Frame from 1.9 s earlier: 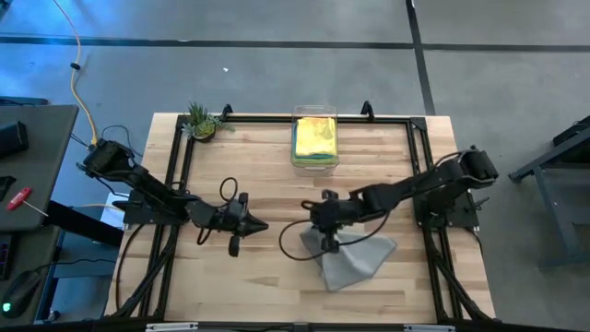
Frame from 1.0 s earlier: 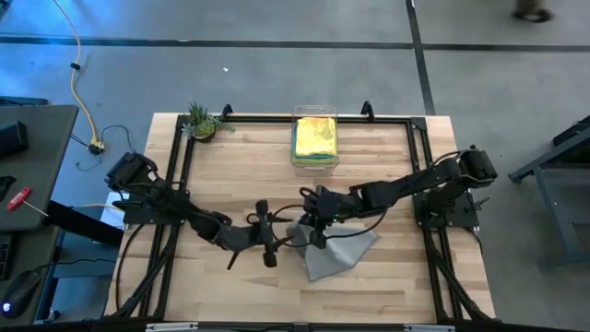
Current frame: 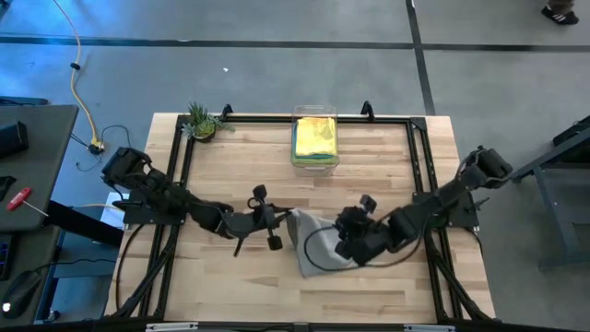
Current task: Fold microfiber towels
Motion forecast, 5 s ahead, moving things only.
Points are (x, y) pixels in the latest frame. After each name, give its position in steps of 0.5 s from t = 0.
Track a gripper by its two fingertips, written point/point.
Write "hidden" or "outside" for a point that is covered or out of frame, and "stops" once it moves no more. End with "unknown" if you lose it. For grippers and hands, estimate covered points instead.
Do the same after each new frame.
gray microfiber towel: (324, 243) (322, 239) (320, 238) (320, 238) (319, 237) (306, 242) (289, 243) (292, 221) (293, 217) (291, 219) (289, 220)
robot's left gripper: (295, 209)/(295, 209) (292, 206)/(292, 206) (289, 208)/(289, 208) (288, 208)/(288, 208) (284, 211)/(284, 211) (273, 223)/(273, 223) (260, 214)/(260, 214) (255, 190)/(255, 190) (254, 186)/(256, 188) (254, 202)/(257, 209) (259, 234)/(259, 234)
robot's right gripper: (333, 224)/(337, 215) (309, 262)/(310, 257) (305, 273)/(304, 265) (305, 267)/(305, 266) (312, 265)/(312, 265) (317, 262)/(317, 262) (322, 242)/(322, 242) (333, 199)/(333, 199) (337, 188)/(340, 185) (327, 221)/(327, 219) (328, 241)/(328, 241)

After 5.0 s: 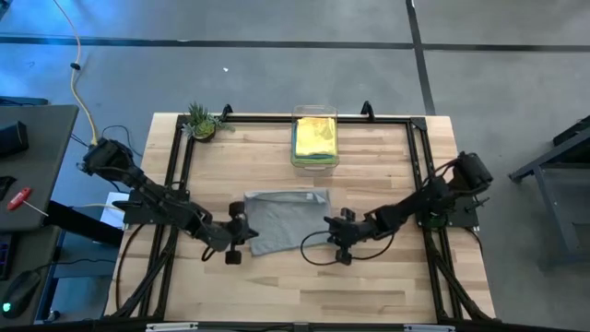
gray microfiber towel: (289, 220) (300, 229) (299, 229) (298, 233) (301, 240) (304, 245) stops
robot's left gripper: (259, 234)/(259, 234) (261, 237)/(261, 237) (269, 245)/(269, 246) (274, 258)/(274, 258) (272, 268)/(272, 268) (268, 254)/(268, 254) (271, 245)/(271, 245) (273, 235)/(273, 235) (275, 229)/(275, 229) (275, 216)/(276, 219) (268, 213)/(268, 223)
robot's right gripper: (328, 241)/(328, 241) (336, 263)/(336, 263) (328, 268)/(328, 268) (327, 257)/(327, 257) (330, 267)/(330, 267) (333, 280)/(333, 280) (328, 259)/(328, 259) (327, 243)/(327, 243) (331, 242)/(331, 242) (337, 229)/(338, 226) (335, 234)/(337, 224)

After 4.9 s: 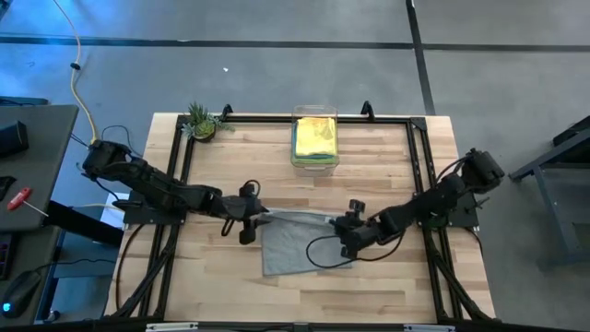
robot's left gripper: (269, 213)/(269, 222) (267, 210)/(268, 219) (273, 212)/(273, 212) (273, 201)/(273, 201) (271, 217)/(271, 217) (265, 241)/(265, 241) (264, 242)/(264, 242) (270, 219)/(270, 219) (265, 208)/(265, 208) (263, 232)/(263, 232) (268, 264)/(268, 264)
robot's right gripper: (335, 233)/(337, 223) (335, 232)/(336, 225) (338, 225)/(339, 223) (338, 207)/(338, 207) (340, 216)/(340, 216) (343, 234)/(343, 234) (343, 234)/(343, 234) (340, 196)/(340, 196) (338, 195)/(338, 195) (337, 218)/(337, 218) (339, 235)/(339, 235)

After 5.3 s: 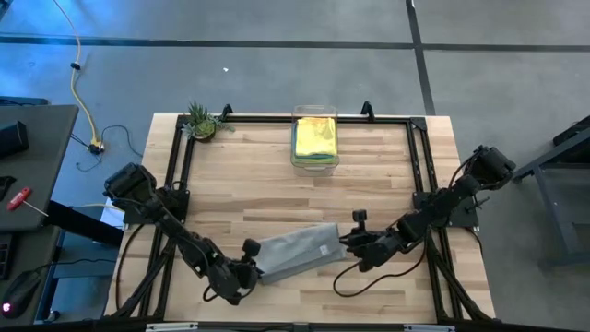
gray microfiber towel: (298, 252) (298, 252) (298, 252) (299, 253) (299, 253) (300, 251) (300, 245) (300, 239) (299, 239) (301, 241) (309, 243)
robot's left gripper: (265, 274)/(264, 276) (260, 274)/(256, 284) (254, 265)/(253, 266) (251, 255)/(251, 257) (252, 252)/(254, 257) (256, 244)/(257, 246) (258, 242)/(258, 242) (257, 242)/(257, 250) (257, 238)/(257, 238) (260, 255)/(260, 255) (283, 272)/(283, 272)
robot's right gripper: (340, 241)/(339, 239) (341, 251)/(340, 241) (335, 240)/(335, 237) (338, 229)/(340, 225) (333, 231)/(337, 226) (331, 225)/(331, 225) (330, 207)/(330, 207) (325, 203)/(326, 200) (339, 229)/(339, 227) (341, 230)/(341, 229) (343, 201)/(343, 201)

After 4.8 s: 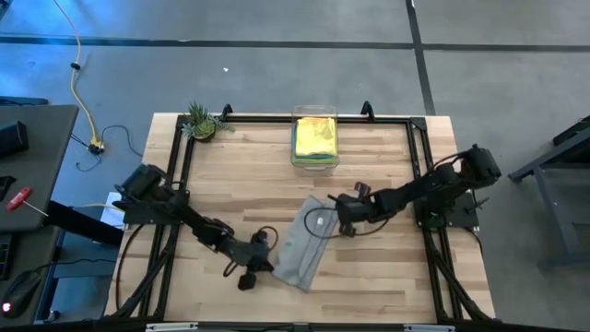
gray microfiber towel: (305, 243) (314, 243) (310, 241) (314, 232) stops
robot's left gripper: (271, 269)/(271, 269) (300, 271)/(300, 271) (273, 267)/(273, 267) (279, 252)/(279, 252) (288, 234)/(288, 234) (284, 212)/(284, 212) (283, 222)/(283, 222) stops
robot's right gripper: (342, 210)/(342, 210) (342, 204)/(342, 204) (334, 218)/(334, 218) (335, 199)/(335, 199) (338, 203)/(338, 203) (331, 222)/(331, 222) (328, 255)/(332, 250) (318, 275)/(328, 264) (322, 262)/(330, 255) (322, 268)/(324, 266) (325, 267)/(326, 267)

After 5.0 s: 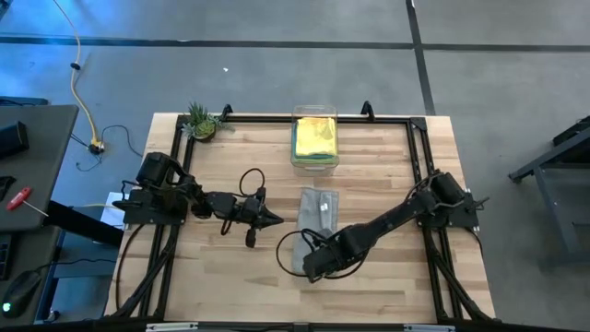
robot's left gripper: (283, 222)/(283, 222) (283, 222)/(283, 222) (281, 217)/(281, 217) (280, 213)/(280, 213) (280, 213)/(280, 213) (280, 213)/(280, 213) (280, 214)/(280, 214) (281, 230)/(281, 230) (291, 266)/(290, 269) (294, 264)/(292, 271) (295, 262)/(292, 269)
robot's right gripper: (325, 267)/(326, 267) (329, 268)/(335, 264) (316, 222)/(317, 221) (316, 196)/(318, 195) (318, 195)/(323, 192) (332, 195)/(333, 194) (341, 193)/(349, 188) (331, 231)/(332, 230) (336, 259)/(337, 255) (331, 281)/(329, 271) (331, 277)/(330, 271)

